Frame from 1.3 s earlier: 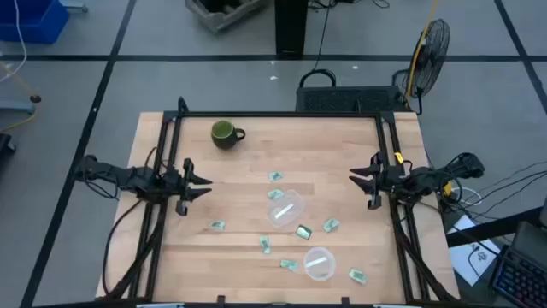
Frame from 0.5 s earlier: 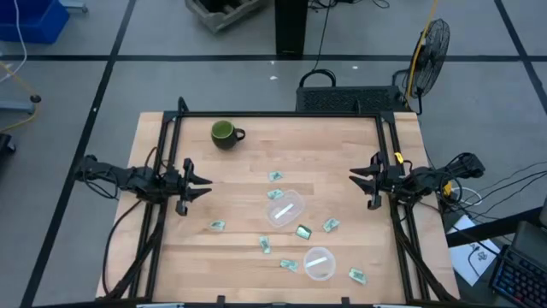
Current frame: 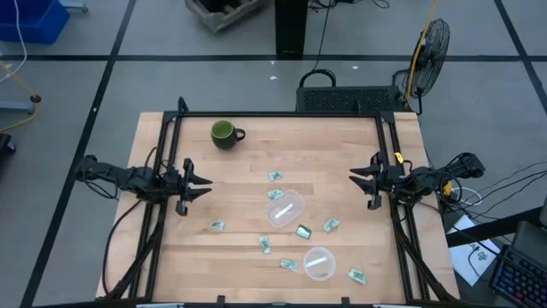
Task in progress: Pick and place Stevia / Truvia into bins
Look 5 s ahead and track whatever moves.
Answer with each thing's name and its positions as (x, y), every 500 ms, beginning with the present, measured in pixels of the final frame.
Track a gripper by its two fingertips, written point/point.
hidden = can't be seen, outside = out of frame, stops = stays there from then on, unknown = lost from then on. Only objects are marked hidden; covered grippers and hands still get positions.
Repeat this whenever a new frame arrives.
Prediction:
robot's left gripper: (212, 183)/(211, 190) (212, 183)/(211, 190) (212, 183)/(211, 190) (212, 183)/(211, 190) (212, 183)/(211, 190) (212, 182)/(211, 189) (203, 160)/(203, 166) stops
robot's right gripper: (349, 176)/(350, 171) (349, 177)/(350, 171) (349, 177)/(350, 171) (350, 175)/(351, 169) (353, 172)/(354, 167) (359, 162)/(360, 157) (358, 168)/(359, 161) (333, 152)/(335, 146) (306, 151)/(309, 146) (291, 161)/(293, 157) (280, 169)/(282, 165)

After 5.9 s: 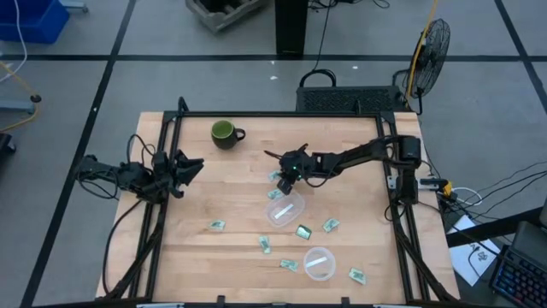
green sweetener packet: (275, 176) (274, 176) (273, 176) (309, 217) (327, 252) (328, 253) (325, 260) (322, 265) hidden hidden hidden
robot's right gripper: (278, 174)/(281, 170) (278, 171)/(279, 170) (276, 174)/(276, 174) (318, 220)/(318, 220) (330, 247)/(330, 247) (330, 245)/(330, 245) (328, 255)/(328, 255) (325, 257)/(325, 257) (321, 266)/(321, 266) (319, 263)/(318, 261) (320, 262)/(317, 255)

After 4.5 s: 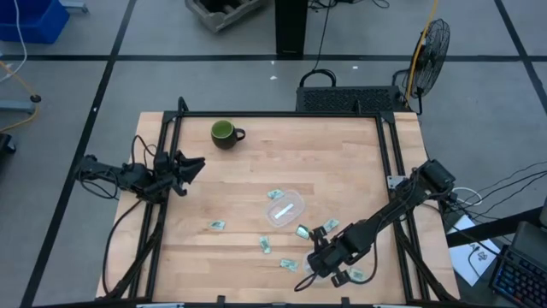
robot's left gripper: (205, 159)/(205, 164) (205, 161)/(204, 165) (207, 161)/(207, 167) (242, 179)/(243, 185) (252, 185)/(255, 190) (256, 185)/(258, 190) (263, 189)/(264, 195) (265, 194)/(265, 200) (268, 194)/(268, 200) stops
robot's right gripper: (319, 263)/(318, 261) (320, 262)/(317, 255) (327, 246)/(324, 240) (337, 208)/(336, 202) (346, 196)/(345, 190) (334, 192)/(334, 186) stops

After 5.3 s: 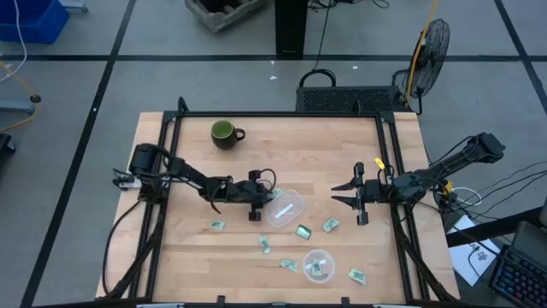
green sweetener packet: (276, 193) (276, 192) (274, 179) hidden hidden hidden hidden (285, 211) stops
robot's left gripper: (272, 194)/(272, 200) (272, 195)/(272, 195) (272, 183)/(272, 183) (276, 203)/(276, 203) (284, 208)/(284, 209) (283, 213)/(283, 214) (282, 210)/(282, 215) (270, 200)/(270, 208) (216, 206)/(219, 213) (210, 228)/(213, 234) (212, 225)/(215, 230)

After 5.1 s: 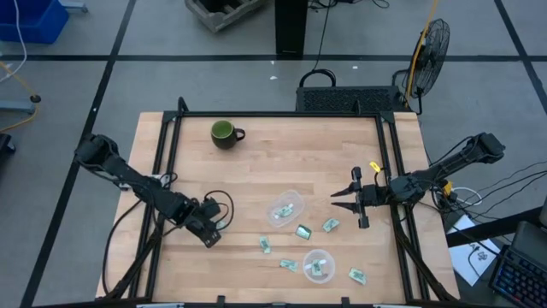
green sweetener packet: (217, 225) (217, 225) (220, 226) (233, 220) (264, 204) (283, 202) hidden hidden (281, 208) stops
robot's left gripper: (212, 224)/(215, 229) (210, 221)/(213, 226) (210, 221)/(213, 226) (221, 220)/(222, 220) (261, 204)/(261, 204) (280, 198)/(280, 199) (283, 205)/(284, 207) (284, 204)/(284, 208) (272, 202)/(272, 206) (246, 190)/(246, 194) (242, 190)/(242, 193)
robot's right gripper: (332, 202)/(331, 196) (332, 202)/(331, 196) (332, 202)/(331, 196) (332, 202)/(331, 196) (332, 201)/(331, 195) (332, 200)/(332, 194) (332, 201)/(332, 194) (332, 201)/(332, 194) (331, 202)/(331, 196) (315, 230)/(314, 224) (346, 260)/(345, 254)

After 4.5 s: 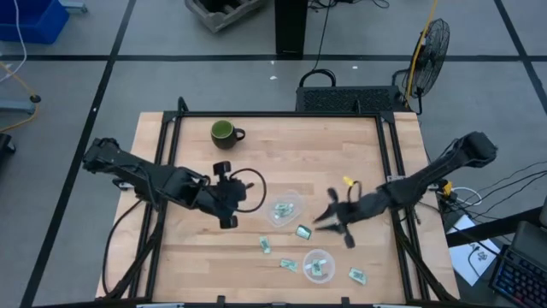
robot's right gripper: (315, 230)/(314, 224) (346, 260)/(345, 254) (369, 265)/(371, 261) (361, 283)/(362, 279) (363, 275)/(365, 271) (359, 277)/(361, 272) (361, 280)/(363, 275) (364, 253)/(365, 248) (356, 239)/(356, 233) (358, 236)/(358, 227) (360, 229)/(360, 223)

